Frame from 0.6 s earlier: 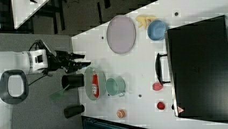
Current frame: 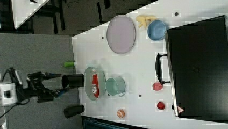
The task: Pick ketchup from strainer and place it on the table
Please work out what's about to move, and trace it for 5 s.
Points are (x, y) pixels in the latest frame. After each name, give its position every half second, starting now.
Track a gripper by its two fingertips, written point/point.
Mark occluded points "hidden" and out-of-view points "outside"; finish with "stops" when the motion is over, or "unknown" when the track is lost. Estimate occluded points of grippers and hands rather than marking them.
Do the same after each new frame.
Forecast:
red ketchup bottle: (95, 84) (95, 84) (95, 84) (95, 84) (95, 84) (95, 84) (95, 83) (92, 82) (82, 80) (72, 77) (80, 64)
black robot gripper: (61, 75)/(65, 90) (61, 84)/(66, 93) (62, 93)/(67, 96) (72, 94)/(77, 95) (85, 93)/(89, 94) (96, 91)/(99, 92) (96, 90)/(99, 90) (93, 88)/(96, 88) (83, 87)/(87, 87) (74, 86)/(77, 86) (81, 74)/(85, 75)

